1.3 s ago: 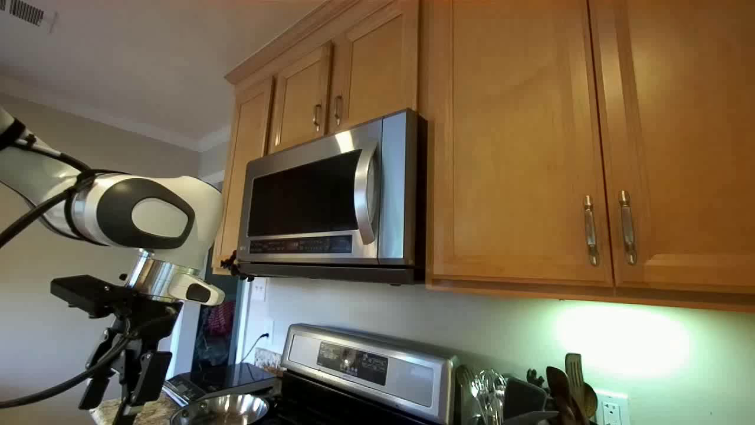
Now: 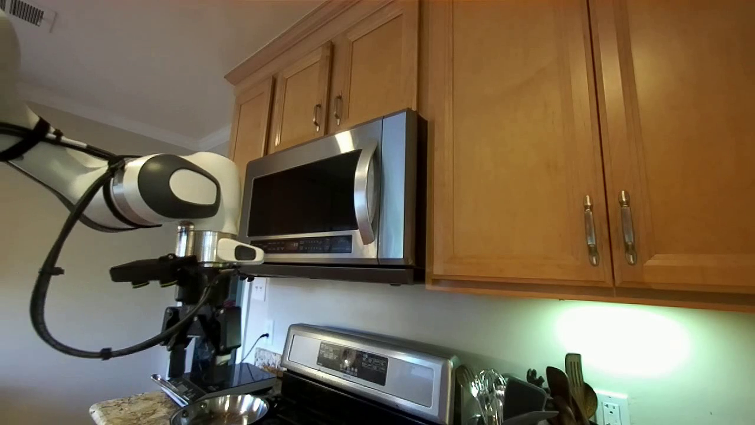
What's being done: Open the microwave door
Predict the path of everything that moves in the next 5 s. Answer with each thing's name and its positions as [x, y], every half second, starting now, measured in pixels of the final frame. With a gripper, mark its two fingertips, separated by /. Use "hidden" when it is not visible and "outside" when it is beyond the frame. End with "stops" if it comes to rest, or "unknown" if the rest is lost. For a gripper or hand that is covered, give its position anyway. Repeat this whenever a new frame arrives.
gripper: [214, 384]/[176, 378] [294, 315]/[262, 316] [294, 315]/[263, 316] [318, 299]/[287, 303] [353, 263]/[323, 271] [363, 236]/[334, 244] [372, 209]/[344, 218] [380, 202]/[352, 209] [376, 209]/[360, 212] [372, 211]/[362, 213] [370, 211]/[359, 214]

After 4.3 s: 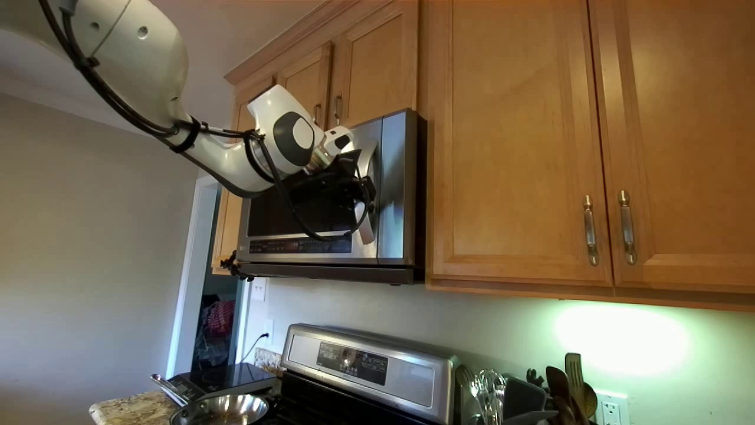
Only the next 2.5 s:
stainless steel microwave door: [308, 199] [298, 197] [288, 195] [273, 191] stops
gripper: [373, 211]/[362, 213] [372, 211]/[361, 214] [343, 216]/[332, 219] [293, 225]/[273, 235] [268, 253]/[235, 264] [256, 297]/[223, 295]

